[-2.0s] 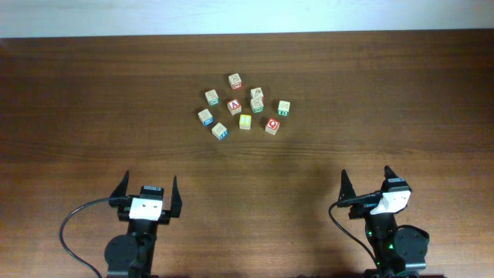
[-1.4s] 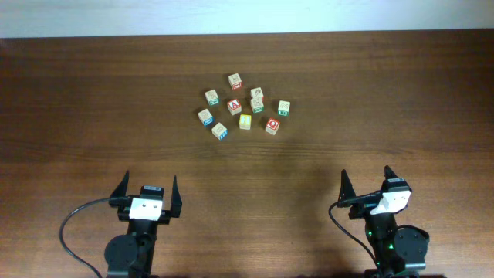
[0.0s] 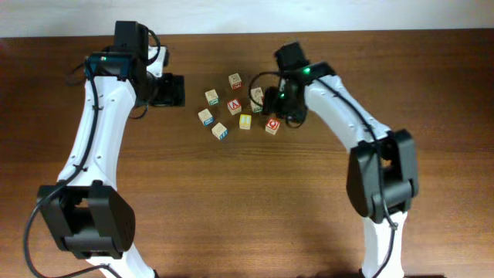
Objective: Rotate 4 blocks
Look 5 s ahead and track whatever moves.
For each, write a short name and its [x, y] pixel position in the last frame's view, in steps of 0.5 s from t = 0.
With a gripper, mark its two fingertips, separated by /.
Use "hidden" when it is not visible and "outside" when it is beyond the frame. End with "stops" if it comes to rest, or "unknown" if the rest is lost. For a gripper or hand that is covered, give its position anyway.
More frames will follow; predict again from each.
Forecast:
red Q letter block: [272, 126] [275, 139] [277, 152] [279, 163] [280, 163] [287, 164] stops
green letter block: hidden hidden hidden [284, 110] [269, 151] [272, 162] stops
yellow letter block: [245, 122] [245, 122] [245, 122] [245, 122] [245, 122] [245, 122] [245, 122] [250, 132] [257, 158] [254, 162] [254, 162]
robot's left gripper: [154, 98]/[186, 97] [138, 103]/[176, 95] stops
robot's right gripper: [263, 110]/[283, 115] [271, 127]/[279, 129] [270, 156]/[286, 156] [277, 104]/[289, 105] [253, 153]/[261, 153] [270, 159]/[281, 159] [243, 107]/[259, 107] [246, 127]/[253, 127] [251, 153]/[263, 153] [239, 120]/[251, 119] [245, 87]/[259, 87]

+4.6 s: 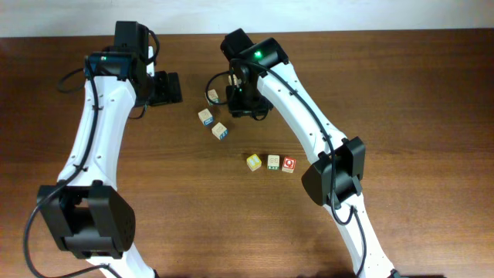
yellow letter block: [254, 162] [254, 162] [254, 162] [258, 162] [262, 163] [264, 164] [265, 165] [265, 165] [262, 167] stops
blue letter block: [219, 131] [219, 131] [220, 132] [233, 143] [245, 155] [251, 163] [252, 168] [252, 168] [250, 168] stops
robot's left gripper: [138, 102]/[176, 95] [124, 104]/[161, 90] [93, 114]/[125, 92] [93, 114]/[125, 92] [93, 114]/[125, 92] [93, 114]/[125, 92] [93, 114]/[125, 92] [163, 121]/[179, 113] [208, 140]/[224, 134] [160, 129]/[178, 118] [155, 129]/[174, 118]
robot's right gripper: [236, 115]/[248, 114] [225, 94]/[242, 93] [212, 129]/[230, 122] [227, 145]/[237, 143] [242, 163]/[252, 161] [244, 159]/[260, 157] [260, 92]/[275, 92] [308, 151]/[320, 154] [285, 155]/[295, 157] [260, 144]/[269, 144] [259, 154]/[268, 154]

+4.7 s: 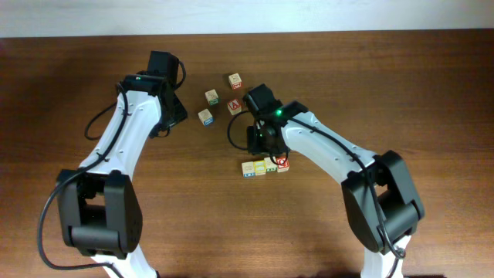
red Q letter block: [283, 164] [283, 164] [278, 165] [268, 168] [266, 168] [266, 168] [269, 169] [270, 169] [265, 164] [260, 160] [248, 158]
green letter block: [271, 164] [271, 165] [267, 166] [257, 168] [254, 168] [254, 168] [258, 168] [259, 168] [254, 165] [249, 162] [241, 161]
yellow letter block: [260, 168] [260, 168] [255, 168] [245, 168] [242, 168] [242, 168] [246, 168] [247, 168] [243, 166] [239, 164] [234, 163]
blue letter block: [249, 169] [249, 169] [244, 169] [234, 168] [231, 168] [231, 168] [235, 168] [235, 168] [232, 167] [229, 166] [227, 166]
robot's left gripper: [155, 129]/[173, 118] [155, 129]/[174, 117] [189, 140]/[189, 140] [205, 145]/[206, 144] [209, 133]/[209, 133] [222, 160]/[222, 160] [228, 167]/[228, 167] [228, 167]/[228, 167] [232, 166]/[232, 166] [225, 166]/[225, 166] [222, 165]/[222, 165]
robot's right gripper: [255, 148]/[265, 148] [259, 156]/[269, 156] [307, 151]/[311, 151] [276, 170]/[277, 171] [303, 135]/[303, 135] [284, 162]/[284, 162] [282, 166]/[282, 166] [279, 170]/[279, 170] [278, 171]/[279, 171] [267, 159]/[267, 159] [255, 156]/[255, 156]

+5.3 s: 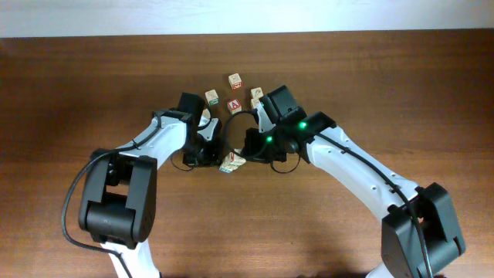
red Q letter block: [238, 157] [230, 155] [226, 154] stops
robot's left gripper: [221, 164]/[221, 164] [216, 164]/[216, 164] [201, 151]/[201, 151] [189, 136]/[189, 136] [189, 135]/[189, 135] [189, 135]/[189, 135] [189, 135]/[189, 135] [189, 134]/[189, 134] [189, 134]/[189, 134] [147, 110]/[185, 107] [146, 110]/[184, 107]
robot's right gripper: [242, 156]/[243, 156] [234, 154]/[234, 154] [227, 153]/[231, 154] [247, 157]/[247, 158] [233, 165]/[233, 165] [239, 164]/[239, 164] [241, 170]/[241, 170] [233, 169]/[233, 169] [248, 166]/[248, 166] [346, 143]/[381, 150] [365, 143]/[413, 145]

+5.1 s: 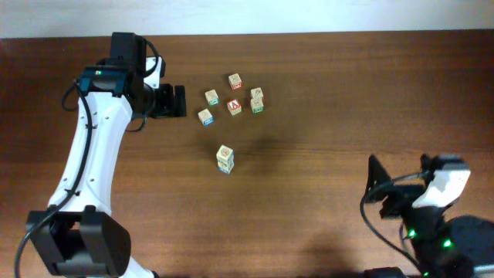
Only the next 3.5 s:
robot's left gripper: [146, 110]/[184, 106] [146, 111]/[184, 107] [141, 109]/[180, 106] [129, 158]/[173, 165] [133, 170]/[175, 178] stops
robot's right gripper: [371, 156]/[419, 156] [347, 169]/[387, 167] stops

